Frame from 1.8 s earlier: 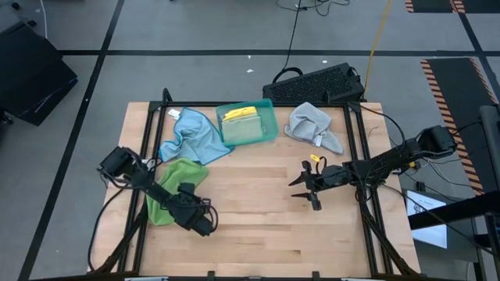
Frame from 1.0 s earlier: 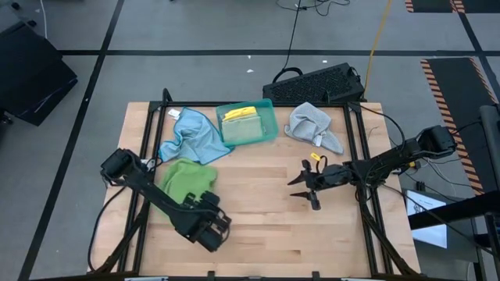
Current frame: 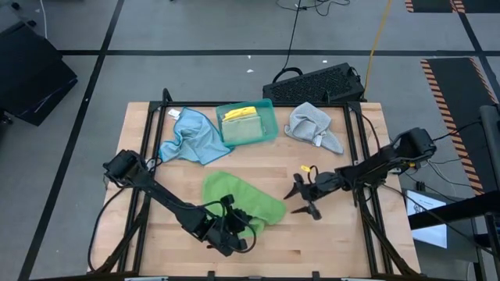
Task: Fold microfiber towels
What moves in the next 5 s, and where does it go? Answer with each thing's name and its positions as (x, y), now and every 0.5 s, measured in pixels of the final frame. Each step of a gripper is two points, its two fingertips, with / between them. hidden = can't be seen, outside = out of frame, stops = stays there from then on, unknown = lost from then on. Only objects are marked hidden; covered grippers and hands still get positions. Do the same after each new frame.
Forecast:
robot's left gripper: (252, 216)/(252, 217) (254, 213)/(254, 214) (257, 200)/(257, 201) (257, 195)/(259, 199) (251, 199)/(257, 208) (256, 198)/(264, 206) (261, 193)/(269, 200) (263, 205)/(264, 206) (240, 215)/(241, 217) (232, 226)/(234, 233) (240, 212)/(249, 218)
robot's right gripper: (290, 213)/(284, 200) (291, 221)/(285, 210) (285, 221)/(280, 213) (282, 210)/(281, 208) (286, 200)/(286, 200) (287, 200)/(287, 200) (287, 200)/(287, 200) (288, 200)/(288, 200) (288, 200)/(288, 200) (285, 198)/(285, 198) (283, 198)/(283, 198)

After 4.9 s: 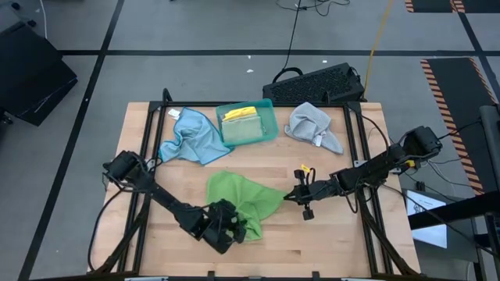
green microfiber towel: (241, 203) (241, 203) (241, 203) (239, 194) stops
robot's left gripper: (239, 213)/(247, 220) (242, 220)/(249, 226) (242, 211)/(247, 216) (213, 186)/(222, 193) (220, 189)/(230, 196) (229, 190)/(239, 194) (238, 188)/(241, 189) (244, 187)/(244, 187) (244, 201)/(247, 205) (230, 188)/(241, 193) (235, 186)/(239, 188)

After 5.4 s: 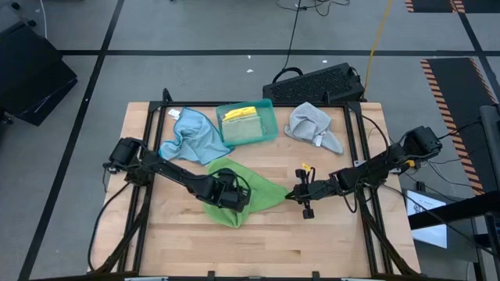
green microfiber towel: (239, 192) (240, 191) (240, 191) (241, 191) (243, 190) (244, 198) stops
robot's left gripper: (232, 186)/(241, 189) (234, 187)/(239, 188) (237, 185)/(239, 186) (245, 182)/(247, 183) (254, 191)/(254, 191) (247, 234)/(247, 235) (244, 242)/(244, 243) stops
robot's right gripper: (285, 197)/(285, 197) (285, 197)/(285, 197) (285, 197)/(285, 197) (285, 197)/(285, 197) (289, 196)/(289, 196) (301, 224)/(298, 220) (298, 219)/(294, 209) (295, 219)/(290, 211) (293, 216)/(290, 212) stops

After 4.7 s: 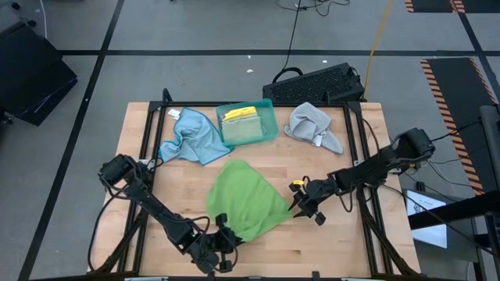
green microfiber towel: (245, 203) (247, 201) (255, 200) (265, 200) (268, 197) (270, 194) (272, 192) (273, 191) (274, 191) (276, 191) (279, 192)
robot's left gripper: (245, 241)/(245, 242) (246, 240)/(246, 240) (257, 225)/(257, 225) (241, 217)/(243, 223) (234, 197)/(236, 199) (242, 179)/(243, 180) (223, 192)/(227, 198) (226, 171)/(232, 179) (229, 170)/(236, 176) (254, 187)/(257, 191) (246, 173)/(246, 173)
robot's right gripper: (292, 216)/(288, 211) (293, 214)/(293, 213) (309, 204)/(309, 204) (316, 202)/(316, 202) (319, 201)/(319, 201) (325, 211)/(325, 211) stops

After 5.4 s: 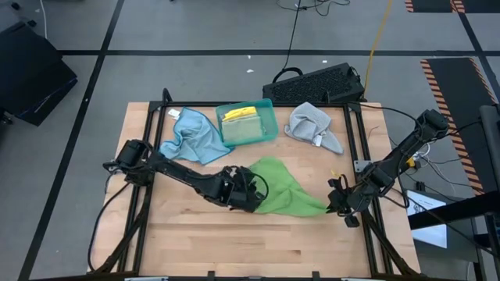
green microfiber towel: (280, 190) (280, 190) (280, 190) (276, 195) (267, 202) stops
robot's left gripper: (251, 177)/(256, 181) (219, 180)/(227, 188) (231, 168)/(236, 177) (234, 181)/(234, 182) (222, 185)/(222, 186) (219, 181)/(224, 192) (251, 202)/(255, 213) (287, 211)/(291, 231) (286, 205)/(291, 218) stops
robot's right gripper: (327, 213)/(327, 213) (328, 214)/(328, 214) (328, 214)/(328, 214) (328, 214)/(328, 214) (327, 213)/(327, 213) (325, 207)/(325, 207) (322, 204)/(322, 203) stops

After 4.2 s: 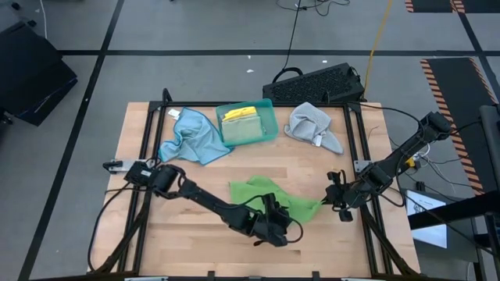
green microfiber towel: (272, 203) (272, 202) (271, 202) (270, 201) (266, 195) (267, 182) (266, 173) (268, 193) (270, 211) (268, 192) (267, 174)
robot's left gripper: (288, 208)/(292, 220) (289, 210)/(292, 221) (288, 207)/(291, 215) (287, 215)/(288, 216) (264, 209)/(264, 210) (253, 203)/(253, 203) (234, 146)/(234, 147) (248, 222)/(248, 222) (252, 240)/(252, 241) (251, 207)/(251, 207) (237, 133)/(237, 133)
robot's right gripper: (321, 204)/(321, 203) (321, 204)/(321, 203) (321, 204)/(321, 203) (321, 203)/(321, 203) (311, 197)/(311, 197) (305, 177)/(305, 177) (312, 155)/(312, 154) (311, 202)/(311, 202) (316, 215)/(316, 215) (306, 184)/(306, 184) (308, 131)/(308, 131)

